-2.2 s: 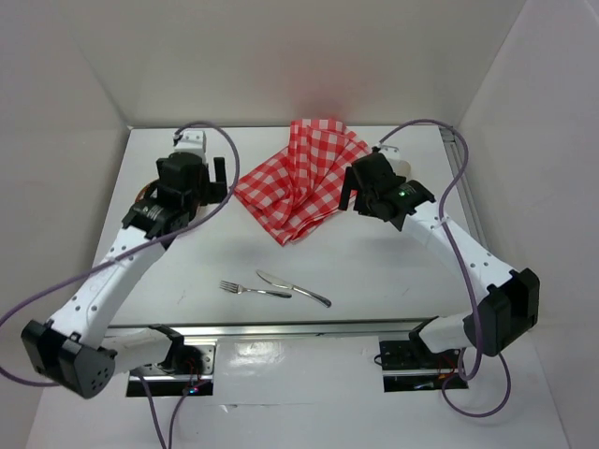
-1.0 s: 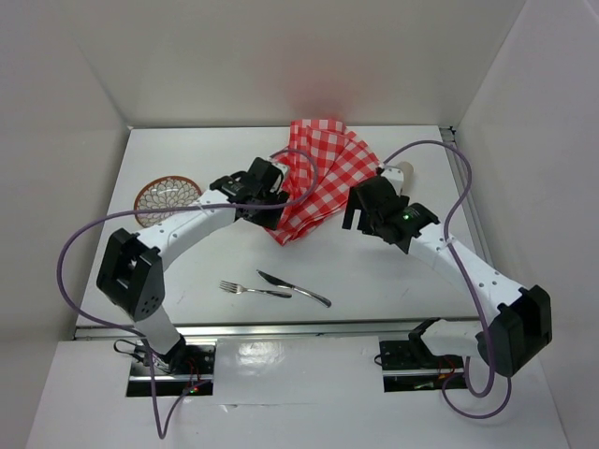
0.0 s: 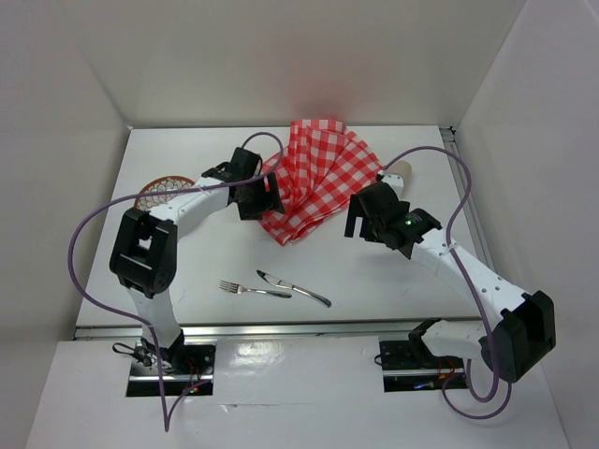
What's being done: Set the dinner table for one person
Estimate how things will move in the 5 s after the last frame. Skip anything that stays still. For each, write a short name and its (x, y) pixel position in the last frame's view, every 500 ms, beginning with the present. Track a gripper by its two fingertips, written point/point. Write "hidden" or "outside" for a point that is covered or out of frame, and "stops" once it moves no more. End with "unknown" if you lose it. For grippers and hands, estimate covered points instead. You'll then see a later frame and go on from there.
red checkered cloth: (306, 180) (306, 180) (308, 181) (305, 192) (303, 191) (283, 161) (277, 175) (279, 184) (289, 187) stops
robot's left gripper: (262, 218)/(284, 211) (268, 219)/(285, 214) (279, 203)/(279, 203) (266, 165)/(266, 165) (262, 172)/(262, 172) (220, 129)/(220, 129) (191, 212)/(198, 186) (189, 194)/(198, 183) (216, 220)/(218, 219) (213, 200)/(215, 199) (216, 204)/(219, 203)
robot's right gripper: (352, 228)/(384, 232) (352, 228)/(385, 233) (334, 235)/(363, 241) (306, 242)/(330, 257) (296, 246)/(310, 258) (315, 186)/(315, 186) (340, 217)/(340, 217) (358, 215)/(358, 215) (351, 210)/(370, 219) (384, 187)/(389, 189) (385, 203)/(414, 208)

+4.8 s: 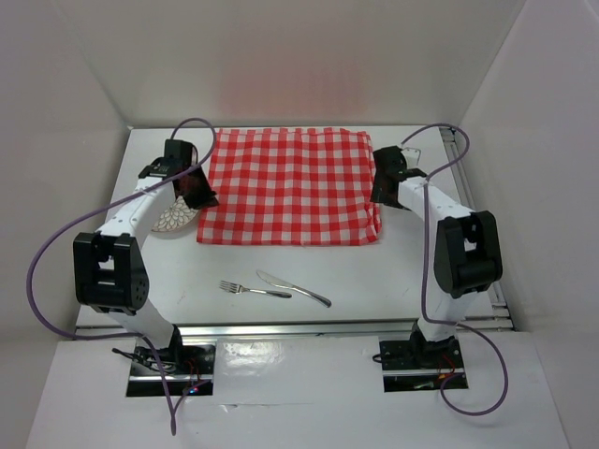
beige cup: hidden hidden (396, 178) (399, 171) (408, 150) (415, 179) (419, 198) (420, 202) (426, 211) stops
robot's left gripper: (215, 204)/(217, 203) (219, 207)/(221, 205) (223, 211)/(226, 209) (224, 212)/(226, 210) (226, 212)/(228, 211) (228, 210)/(230, 209) (229, 208)/(231, 207) (230, 208)/(233, 208) (230, 210)/(232, 209) (231, 210)/(233, 209) (213, 212)/(225, 206)
robot's right gripper: (386, 200)/(413, 206) (389, 193)/(417, 198) (397, 188)/(416, 192) (407, 185)/(407, 185) (427, 146)/(428, 146) (429, 201)/(430, 201) (429, 208)/(430, 208) (432, 212)/(432, 213) (437, 221)/(438, 221) (431, 205)/(445, 217) (385, 149)/(407, 161)

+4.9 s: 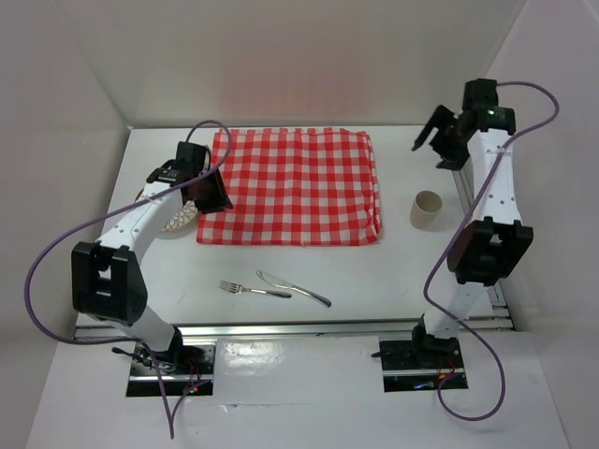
red checkered cloth: (290, 187) (290, 187) (290, 187) (290, 187) (290, 187) (290, 187) (290, 187) (288, 175) (289, 175) (290, 192) (290, 196)
flower-patterned plate: (168, 203) (168, 203) (167, 203) (150, 204) (143, 207) stops
robot's left gripper: (222, 209)/(231, 206) (190, 225)/(203, 216) (215, 198)/(223, 193) (189, 208)/(198, 202) (194, 224)/(213, 210) (194, 247)/(215, 229) (192, 247)/(208, 234) (201, 223)/(201, 223) (192, 193)/(192, 193) (192, 243)/(205, 232) (207, 218)/(207, 218)
robot's right gripper: (413, 150)/(436, 166) (332, 231)/(353, 237) (324, 229)/(343, 233) (328, 236)/(347, 240) (349, 244)/(372, 259) (360, 232)/(381, 252) (366, 232)/(379, 243) (369, 207)/(369, 207) (374, 194)/(374, 194) (361, 232)/(383, 248) (360, 220)/(360, 220)

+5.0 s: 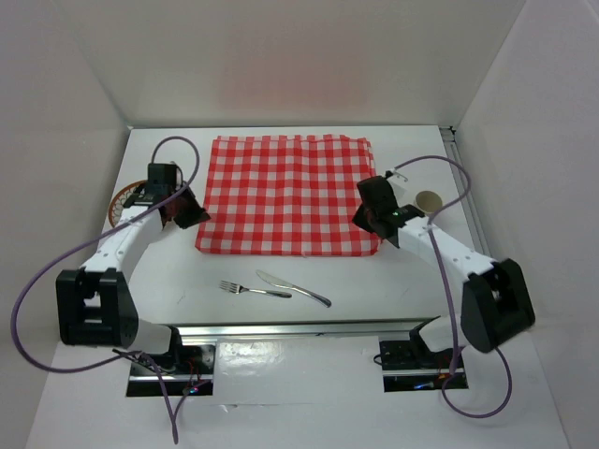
flower-patterned plate: (143, 207) (143, 207) (143, 207) (143, 207) (144, 206) (150, 198) (160, 196) (206, 186) (276, 177) (292, 185) (290, 186)
robot's left gripper: (207, 218)/(207, 218) (220, 248)/(220, 248) (216, 231)/(217, 230) (147, 226)/(166, 205) (148, 253)/(157, 228) (148, 239)/(152, 225) (152, 222)/(152, 222) (174, 175)/(174, 175) (254, 193)/(254, 193) (269, 197)/(269, 197) (260, 200)/(279, 187)
robot's right gripper: (360, 220)/(360, 220) (365, 249)/(365, 249) (367, 243)/(367, 243) (347, 207)/(359, 212) (338, 220)/(358, 228) (337, 220)/(357, 228) (339, 220)/(359, 227) (339, 220)/(360, 227) (341, 214)/(362, 222) (344, 215)/(366, 224) (402, 197)/(428, 218)

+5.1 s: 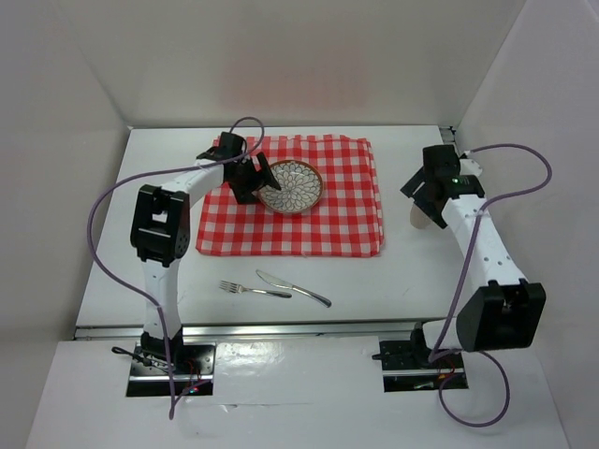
beige cup: (426, 210) (426, 210) (427, 211) (382, 135) (364, 153) (359, 156) (348, 154) (348, 153) hidden (348, 153) (348, 153)
robot's left gripper: (259, 201)/(280, 188) (249, 168)/(274, 159) (242, 181)/(268, 172) (234, 181)/(260, 173) (232, 199)/(259, 192) (231, 204)/(257, 197) (231, 205)/(258, 198) (231, 205)/(257, 198) (219, 215)/(245, 206) (192, 215)/(218, 202) (195, 220)/(221, 207)
robot's right gripper: (410, 196)/(435, 218) (412, 192)/(434, 208) (418, 200)/(418, 200) (375, 127)/(376, 128) (353, 150)/(354, 150) (350, 152)/(350, 152) (335, 153)/(343, 153) (325, 143)/(352, 144) (315, 178)/(346, 173) (301, 304)/(318, 292) (295, 299)/(308, 288)

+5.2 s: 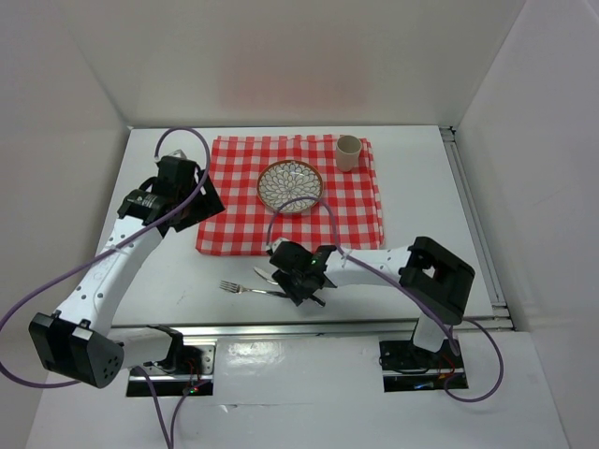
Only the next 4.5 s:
silver table knife: (289, 286) (291, 284) (295, 282) (296, 263) (322, 235) (348, 210) stops
robot's left gripper: (195, 219)/(221, 207) (195, 219)/(221, 207) (195, 218)/(221, 207) (195, 218)/(221, 206) (197, 222)/(221, 210) (223, 254)/(246, 243) (239, 269)/(261, 258) (246, 286)/(264, 271) (246, 296)/(259, 277) (248, 302)/(260, 284)
robot's right gripper: (295, 298)/(307, 287) (296, 290)/(299, 287) (306, 292)/(309, 288) (304, 271)/(307, 268) (342, 222)/(346, 222) (348, 219)/(351, 219) (349, 215)/(354, 215) (337, 202)/(365, 204) (335, 190)/(366, 191) (333, 200)/(363, 200)

